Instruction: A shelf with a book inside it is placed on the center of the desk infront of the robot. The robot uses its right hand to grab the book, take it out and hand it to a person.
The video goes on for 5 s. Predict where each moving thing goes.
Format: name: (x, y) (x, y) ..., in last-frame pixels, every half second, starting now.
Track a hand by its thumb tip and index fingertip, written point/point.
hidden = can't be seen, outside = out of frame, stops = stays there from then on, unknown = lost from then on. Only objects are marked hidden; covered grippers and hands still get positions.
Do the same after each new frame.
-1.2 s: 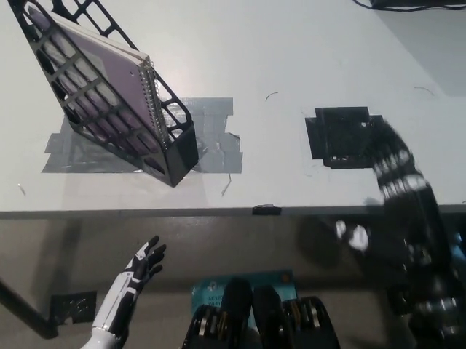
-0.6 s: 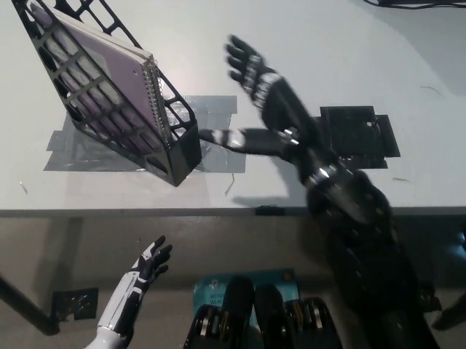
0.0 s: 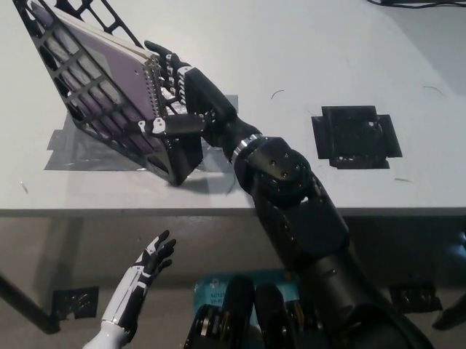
purple spiral notebook: (108, 84) (110, 83) (108, 84) (109, 83) (111, 81) (107, 84) (107, 87) (120, 67) (140, 23) (227, 10) (292, 36)
left robot hand: (157, 244)/(168, 231) (159, 239)/(170, 226) (160, 235)/(171, 222) (160, 230)/(171, 217) (160, 228)/(171, 214) (160, 223)/(171, 210) (161, 220)/(172, 207) (163, 221)/(174, 208) (163, 222)/(174, 209) (162, 229)/(173, 216) (160, 236)/(171, 223)
right robot hand: (125, 128)/(145, 43) (112, 121)/(133, 37) (105, 119)/(125, 42) (104, 125)/(125, 56) (102, 123)/(126, 56) (97, 118)/(122, 59) (98, 115)/(122, 67) (116, 77)/(146, 41) (162, 9)/(199, 0) (268, 0)/(290, 0) (339, 31)/(349, 25)

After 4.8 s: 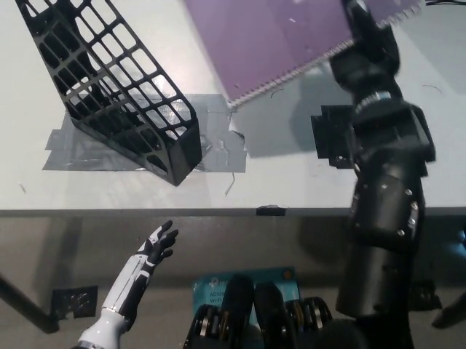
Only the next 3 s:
purple spiral notebook: (291, 7) (292, 80) (285, 77) hidden hidden hidden hidden
left robot hand: (161, 234)/(172, 221) (158, 240)/(169, 227) (158, 239)/(169, 226) (158, 240)/(169, 227) (158, 241)/(169, 227) (157, 241)/(168, 228) (149, 244)/(159, 231)
right robot hand: (339, 0)/(349, 0) (339, 77)/(349, 62) (331, 78)/(342, 60) (358, 70)/(357, 58) (400, 65)/(411, 48) (422, 156)/(431, 110) (324, 277)/(352, 207)

